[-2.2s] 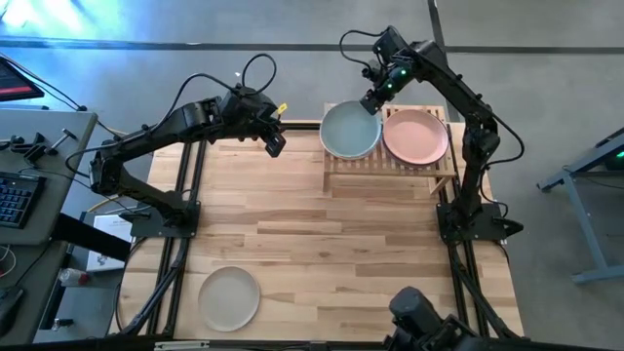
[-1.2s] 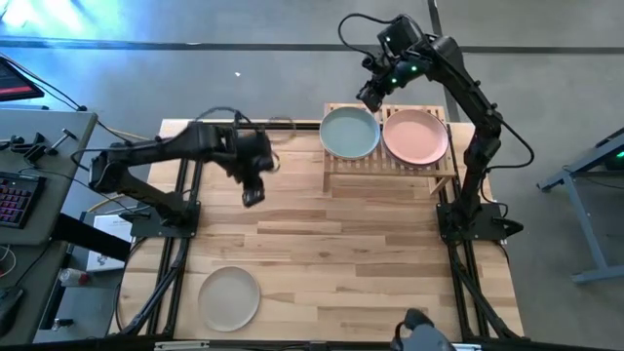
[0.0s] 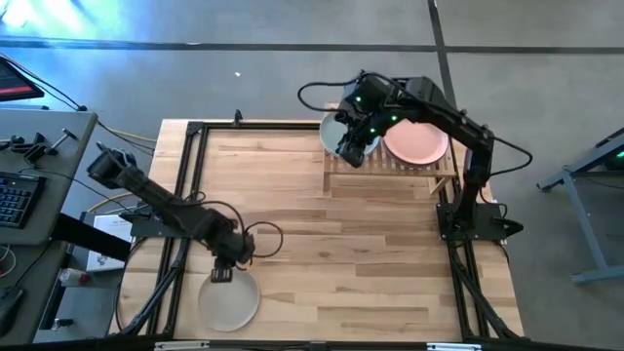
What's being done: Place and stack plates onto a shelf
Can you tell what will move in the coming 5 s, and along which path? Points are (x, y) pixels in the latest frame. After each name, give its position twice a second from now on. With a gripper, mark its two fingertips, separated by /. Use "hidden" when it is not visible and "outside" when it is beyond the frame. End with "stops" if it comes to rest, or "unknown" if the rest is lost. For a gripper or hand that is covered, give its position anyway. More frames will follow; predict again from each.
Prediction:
light grey plate: (229, 298) (229, 298) (229, 298) (230, 298) (245, 290) (270, 248) (293, 183) (300, 152) (301, 144) stops
robot's left gripper: (233, 255)/(232, 262) (230, 263)/(230, 270) (227, 263)/(227, 270) (229, 266)/(229, 267) (238, 260)/(239, 260) (253, 223)/(253, 224) (269, 168)/(269, 168) (272, 132)/(272, 132) (275, 125)/(275, 125) stops
robot's right gripper: (337, 151)/(339, 146) (336, 159)/(338, 154) (336, 159)/(338, 154) (336, 156)/(339, 151) (337, 153)/(339, 149) (341, 137)/(344, 133) (346, 118)/(350, 114) (337, 115)/(341, 111) (329, 126)/(333, 121) (325, 135)/(329, 131) (328, 132)/(329, 132)

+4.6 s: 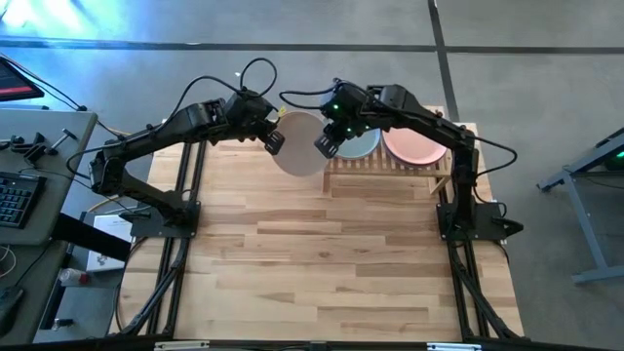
light grey plate: (301, 143) (305, 147) (308, 150) (313, 148) (318, 139) (331, 135) (344, 130) (349, 131) stops
robot's left gripper: (275, 125)/(275, 125) (277, 123)/(277, 124) (283, 129)/(286, 132) (288, 123)/(292, 127) (289, 108)/(294, 112) (286, 104)/(291, 108) (285, 103)/(290, 106) (283, 101)/(288, 104) (282, 100)/(287, 103) (268, 114)/(273, 117) (259, 148)/(263, 153)
robot's right gripper: (325, 135)/(329, 131) (329, 131)/(329, 131) (329, 131)/(329, 131) (338, 131)/(338, 131) (343, 124)/(343, 124) (355, 108)/(355, 108) (368, 101)/(368, 101) (366, 106)/(367, 106) (366, 103)/(372, 99) (362, 102)/(367, 96) (349, 107)/(354, 102)

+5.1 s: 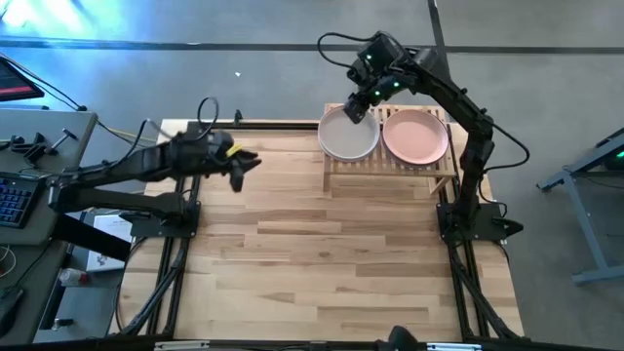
robot's left gripper: (259, 154)/(262, 158) (248, 184)/(248, 190) (244, 195)/(244, 202) (247, 199)/(247, 205) stops
robot's right gripper: (346, 107)/(351, 102) (329, 115)/(333, 110) (321, 121)/(325, 117) (318, 128)/(322, 123) (327, 128)/(330, 121) (377, 123)/(380, 115) (389, 150)/(391, 142) (388, 183)/(388, 176) (393, 195)/(391, 188) (394, 207)/(391, 199) (389, 212)/(387, 204)

